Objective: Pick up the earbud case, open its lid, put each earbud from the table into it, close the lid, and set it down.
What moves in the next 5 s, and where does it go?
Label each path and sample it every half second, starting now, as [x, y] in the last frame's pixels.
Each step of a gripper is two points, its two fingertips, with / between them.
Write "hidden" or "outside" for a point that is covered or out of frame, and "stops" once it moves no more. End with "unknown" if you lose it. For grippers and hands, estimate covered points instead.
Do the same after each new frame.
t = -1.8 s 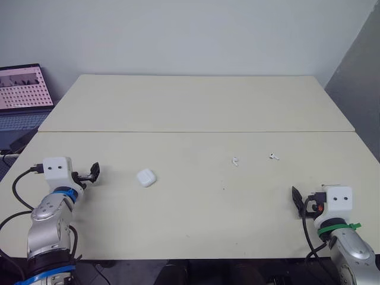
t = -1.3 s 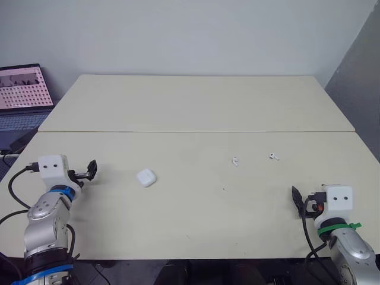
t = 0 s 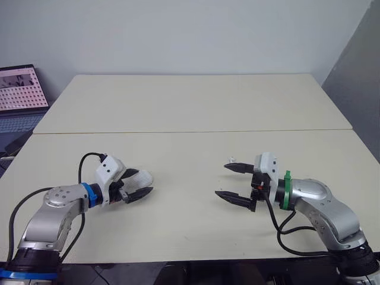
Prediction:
white earbud case: [142, 179] [164, 161] [192, 147] [217, 139] [217, 139] [217, 139] [217, 139] [217, 139] [216, 138] [219, 133] [228, 119]
left gripper: [140, 170]/[154, 188] [140, 175]/[150, 186] [148, 168]/[156, 178] [158, 156]/[169, 169] [167, 149]/[180, 163] [182, 142]/[197, 157] [206, 138]/[224, 149] [206, 137]/[228, 144] [205, 137]/[224, 141] [210, 133]/[225, 136] [220, 117]/[234, 127]
right gripper: [214, 192]/[224, 166] [214, 191]/[224, 165] [217, 184]/[228, 161] [220, 176]/[232, 156] [225, 173]/[239, 154] [229, 169]/[245, 151] [233, 162]/[252, 147] [238, 159]/[260, 145] [241, 157]/[263, 144] [242, 154]/[265, 142] [243, 147]/[262, 136]

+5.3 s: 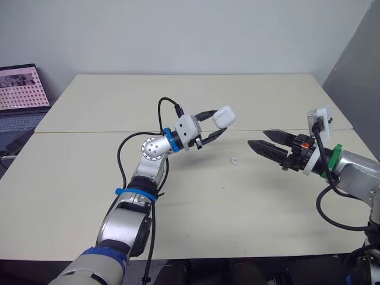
white earbud case: [224, 117] [223, 129] [184, 180] [213, 154] [212, 161] [213, 159] [222, 147] [222, 130] [221, 113] stops
left gripper: [218, 111]/[227, 127] [217, 122]/[225, 140] [181, 173]/[183, 190] [211, 144]/[211, 166] [212, 150]/[211, 171] [212, 148]/[211, 169] [198, 130]/[210, 149] [207, 118]/[213, 137] [216, 105]/[216, 124] [216, 105]/[214, 119] [213, 104]/[211, 117]
right gripper: [248, 141]/[263, 132] [239, 141]/[252, 133] [232, 172]/[243, 155] [219, 166]/[229, 157] [209, 166]/[220, 158] [213, 162]/[221, 158] [222, 149]/[228, 149] [221, 131]/[226, 133] [219, 113]/[223, 117] stops

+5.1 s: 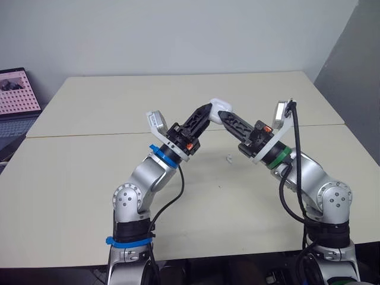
white earbud case: [220, 111] [216, 110] [175, 154] [166, 182] [166, 183] [167, 182] [166, 183] [176, 176] [204, 143] [209, 146] [215, 149]
left gripper: [212, 103]/[211, 116] [210, 102]/[208, 115] [176, 147]/[180, 156] [168, 178]/[168, 195] [159, 173]/[164, 199] [157, 170]/[166, 196] [163, 175]/[172, 197] [173, 167]/[178, 187] [203, 131]/[200, 156] [204, 127]/[202, 153] [205, 124]/[205, 150]
right gripper: [218, 112]/[222, 115] [217, 105]/[224, 105] [214, 161]/[228, 137] [215, 169]/[226, 142] [214, 166]/[225, 140] [213, 171]/[222, 144] [213, 183]/[219, 153] [213, 172]/[222, 147] [192, 152]/[208, 139] [200, 154]/[213, 142] [208, 156]/[218, 144]

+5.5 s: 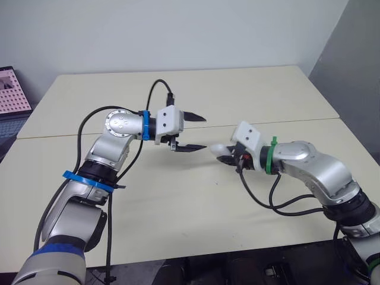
white earbud case: [221, 152] [216, 150] [216, 151] [217, 153] [216, 152] [216, 152] [212, 141] [209, 139] [186, 104] [188, 105] [197, 108]
white earbud: hidden hidden hidden hidden hidden hidden [227, 156] [227, 156] [229, 155] [229, 155] [259, 178]
left gripper: [207, 121]/[207, 147] [214, 143]/[212, 160] [216, 145]/[214, 159] [217, 141]/[213, 160] [215, 143]/[213, 158] [213, 145]/[213, 156] [207, 135]/[210, 146] [203, 136]/[208, 145] [180, 106]/[191, 109] [182, 107]/[192, 110] [191, 111]/[201, 113]
right gripper: [216, 158]/[223, 147] [211, 156]/[219, 145] [212, 157]/[220, 146] [213, 159]/[221, 147] [212, 158]/[220, 142] [211, 157]/[219, 136] [218, 146]/[231, 122] [224, 135]/[242, 115] [219, 157]/[234, 146] [220, 156]/[229, 149] [256, 179]/[258, 173]

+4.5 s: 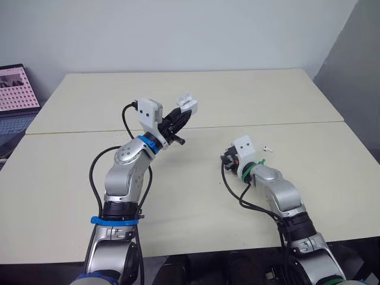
white earbud case: [188, 105] [197, 108] [192, 110] [191, 110] [191, 110] [193, 112] [202, 114] [211, 114] [213, 111] stops
white earbud: [229, 155] [259, 178] hidden [307, 204] [307, 204] [290, 197] [245, 149] [212, 95] [212, 100] [211, 106] [211, 107]
white earbud: [268, 149] [271, 150] [271, 150] [276, 152] [276, 152] [272, 151] [270, 150] hidden hidden hidden hidden
left gripper: [182, 107]/[192, 110] [191, 111]/[201, 113] [186, 113]/[197, 116] [186, 113]/[196, 116] [186, 113]/[196, 116] [188, 115]/[198, 117] [196, 116]/[206, 119] [206, 116]/[216, 119] [208, 114]/[217, 118] stops
right gripper: [220, 156]/[229, 149] [256, 179]/[258, 173] [297, 204]/[296, 190] [304, 208]/[302, 193] [306, 209]/[305, 195] [289, 200]/[289, 190] [242, 152]/[245, 146] [207, 97]/[213, 94] [208, 102]/[214, 99] [209, 107]/[215, 105] [210, 104]/[221, 101]

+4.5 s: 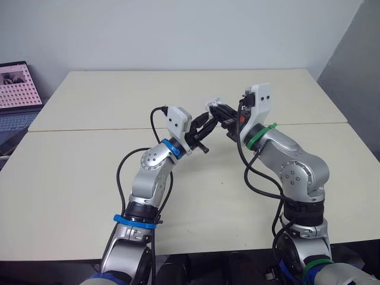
white earbud case: [215, 109] [215, 109] [215, 110] [214, 111] [211, 112] [209, 113] [209, 115] [209, 117] [208, 117] [212, 118] [221, 120]
white earbud: [211, 106] [211, 107] [211, 109] [209, 111] [207, 113] [206, 115] [205, 117] [205, 119] [204, 119] [208, 120] [217, 121]
white earbud: hidden hidden hidden hidden hidden [277, 156] [297, 173] [317, 191] [324, 199] [291, 163] [240, 110]
left gripper: [210, 112]/[218, 118] [210, 112]/[220, 118] [211, 113]/[221, 118] [208, 114]/[218, 118] [205, 115]/[215, 119] [203, 116]/[213, 121] [202, 118]/[212, 123] [202, 120]/[212, 125] [201, 120]/[211, 125] [205, 121]/[215, 126] [213, 122]/[223, 127]
right gripper: [209, 107]/[215, 105] [210, 104]/[221, 101] [211, 101]/[226, 97] [228, 117]/[242, 112] [249, 139]/[261, 132] [269, 159]/[279, 150] [290, 178]/[296, 168] [311, 197]/[313, 185] [320, 204]/[320, 194] [287, 163]/[289, 157] [235, 104]/[240, 100]

